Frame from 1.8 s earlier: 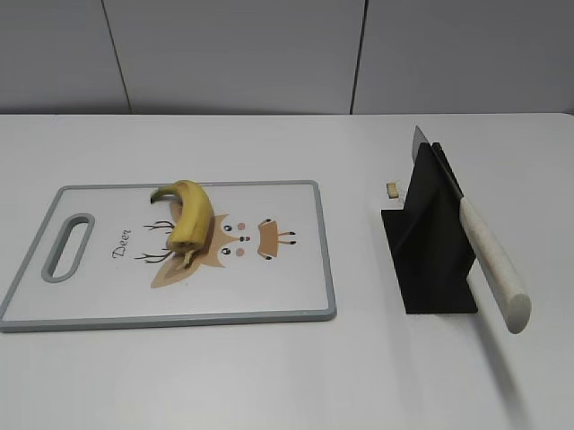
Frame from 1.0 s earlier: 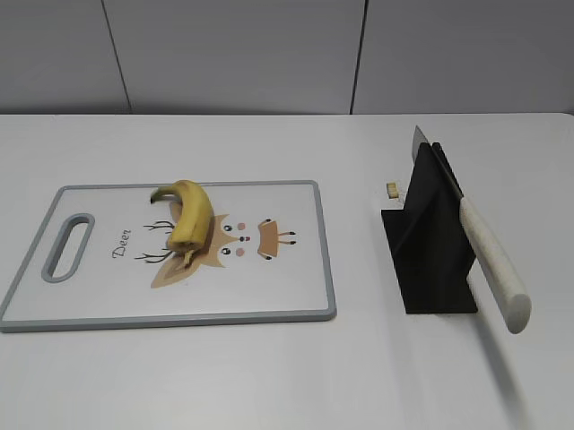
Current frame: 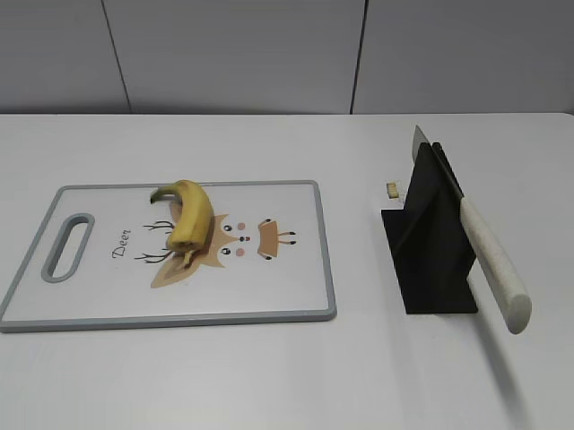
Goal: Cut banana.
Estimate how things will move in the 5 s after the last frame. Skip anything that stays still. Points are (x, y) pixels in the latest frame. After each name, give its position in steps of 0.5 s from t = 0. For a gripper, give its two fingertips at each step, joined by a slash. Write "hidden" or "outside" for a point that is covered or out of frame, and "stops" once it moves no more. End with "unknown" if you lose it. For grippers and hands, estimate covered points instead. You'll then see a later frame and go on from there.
knife with white handle: (468, 226) (468, 226) (468, 226) (468, 226) (468, 226) (468, 226) (468, 226) (470, 214) (473, 203) (478, 190) (499, 120)
robot's right gripper: outside outside outside outside (479, 263)/(537, 259) (468, 282)/(517, 279) (461, 290)/(496, 289) (470, 293)/(490, 293) (469, 274)/(489, 275) (481, 239)/(502, 240) (507, 163)/(529, 164)

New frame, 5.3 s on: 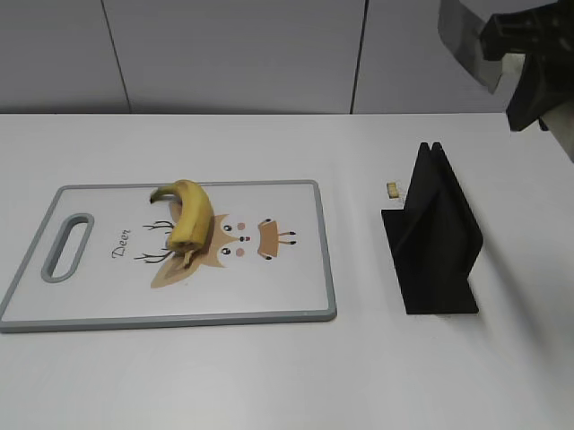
knife with white handle: (513, 73) (490, 59) (420, 56) (345, 68) (264, 100) (240, 122) (228, 141) (215, 160) (210, 167) (210, 168) (213, 170)
robot's left gripper: outside outside outside outside outside/(3, 91) (79, 103)/(90, 151) (95, 132)/(103, 177) (107, 153)/(113, 185) (115, 158)/(119, 172) (109, 160)/(113, 178) (115, 179)/(115, 182)
robot's right gripper: (520, 121)/(542, 121) (516, 117)/(537, 113) (475, 107)/(489, 98) (392, 111)/(395, 99) (342, 123)/(341, 111) (308, 170)/(306, 159) (294, 174)/(292, 164) (293, 174)/(292, 164) (292, 182)/(291, 172) stops

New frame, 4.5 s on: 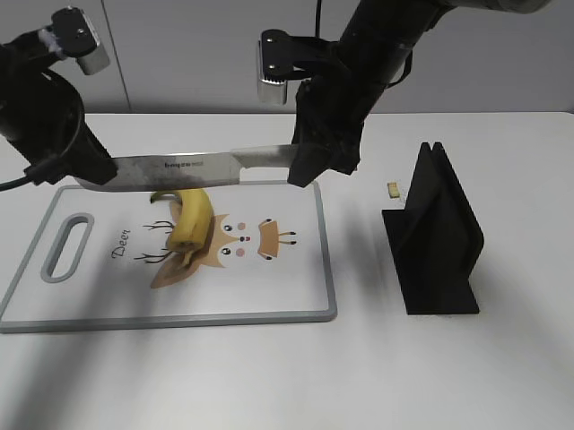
knife with white handle: (210, 168) (213, 170) (220, 177) (230, 191) (229, 199) (230, 209) (227, 220) (224, 228) (224, 228) (219, 239) (217, 206)
yellow banana: (187, 216) (187, 216) (187, 216) (187, 216) (187, 216) (186, 218) (185, 218) (184, 218) (184, 218) (178, 232) (178, 233)
white deer-print cutting board: (176, 254) (176, 254) (176, 254) (176, 254) (176, 254) (176, 254) (176, 254) (176, 254) (176, 254) (168, 270) (168, 271)
robot's left gripper: (109, 159)/(113, 178) (115, 179)/(115, 182) (133, 189)/(133, 193) (140, 206)/(141, 210) (141, 207)/(142, 210) (144, 219)/(145, 223) (143, 222)/(143, 225) (142, 236)/(142, 239) (140, 237)/(140, 240) (133, 252)/(133, 253) (124, 226)/(124, 227)
robot's right gripper: (292, 182)/(291, 172) (295, 181)/(294, 171) (305, 194)/(305, 184) (308, 211)/(309, 201) (304, 216)/(305, 206) (306, 221)/(307, 211) (306, 241)/(307, 231) (303, 250)/(304, 239) (301, 250)/(302, 239) (301, 257)/(302, 246) (299, 234)/(300, 223)

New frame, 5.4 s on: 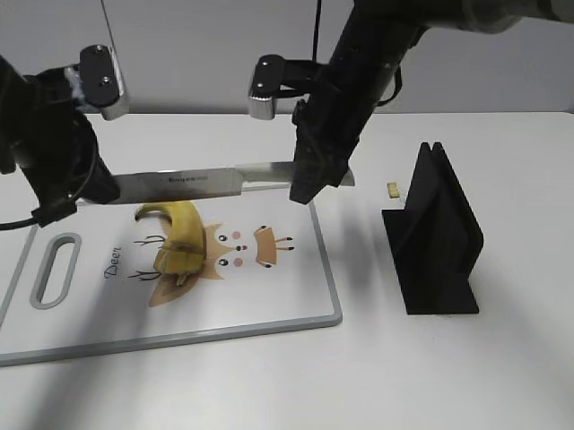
knife with white handle: (215, 182) (234, 141) (253, 100) (284, 63) (343, 60) (426, 79) (495, 111) (512, 156) (493, 184) (472, 195) (465, 192)
robot's left gripper: (114, 189)/(114, 190) (91, 107)/(99, 147) (16, 69)/(52, 116) outside outside outside stops
robot's right gripper: (299, 197)/(300, 186) (310, 164)/(310, 155) (322, 119)/(324, 109) (337, 91)/(345, 84) (385, 111)/(399, 106) (445, 124)/(464, 122) (528, 160)/(550, 161) (535, 213)/(557, 215) (499, 232)/(520, 233) (477, 244)/(496, 244) (463, 235)/(482, 236)

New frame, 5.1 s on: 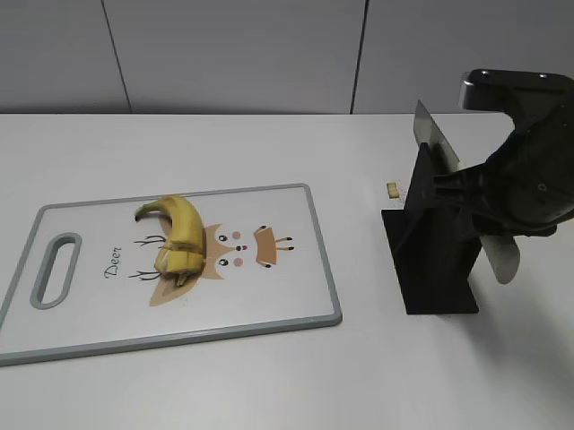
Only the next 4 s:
knife with white handle: (465, 191) (458, 201) stops
robot's right gripper: (463, 234)/(482, 236) (442, 229)/(499, 234) (477, 194)/(542, 192) (558, 213)/outside outside outside stops

